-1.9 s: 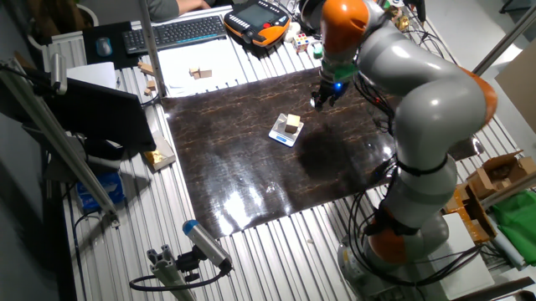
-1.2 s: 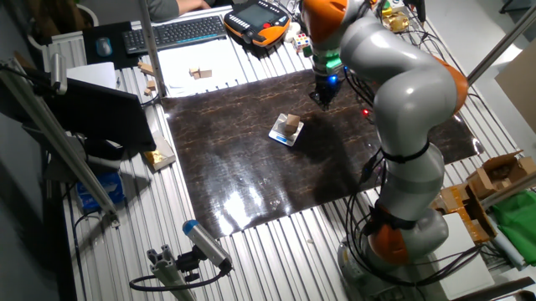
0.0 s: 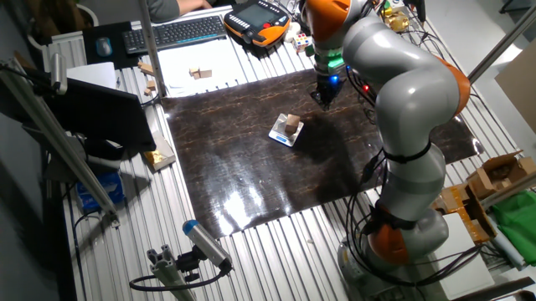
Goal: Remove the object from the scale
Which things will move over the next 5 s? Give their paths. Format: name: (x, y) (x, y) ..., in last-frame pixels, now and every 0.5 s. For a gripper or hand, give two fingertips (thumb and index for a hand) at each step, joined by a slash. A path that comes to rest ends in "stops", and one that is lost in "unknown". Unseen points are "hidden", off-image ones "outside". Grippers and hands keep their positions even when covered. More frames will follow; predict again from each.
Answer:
gripper: (324, 108)/(324, 108) (324, 108)/(324, 108) (324, 108)/(324, 108) (324, 108)/(324, 108) (311, 106)/(316, 106) (293, 110)/(308, 110) (288, 113)/(304, 114) (284, 117)/(302, 119) (283, 119)/(302, 121) (284, 121)/(300, 123) (287, 121)/(300, 121)

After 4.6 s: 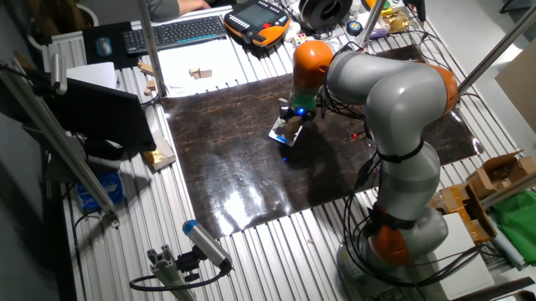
wooden cube: (293, 123) (296, 121) (311, 118) (321, 123) (325, 124) stops
human hand: (206, 2)/(211, 8) (206, 2)/(211, 8) (206, 2)/(211, 8) (206, 2)/(211, 8) (206, 2)/(211, 8) (206, 2)/(211, 8) (206, 2)/(211, 8) (206, 2)/(211, 8) (208, 2)/(212, 7) (211, 3)/(212, 8) (208, 12)/(209, 19)
gripper: (285, 122)/(299, 123) (289, 120)/(301, 120) (302, 119)/(314, 117) (315, 122)/(326, 119) (320, 123)/(331, 121) (318, 124)/(329, 121) (317, 124)/(328, 122) (314, 122)/(330, 119) (311, 118)/(321, 117) (311, 116)/(312, 116) (314, 111)/(314, 111)

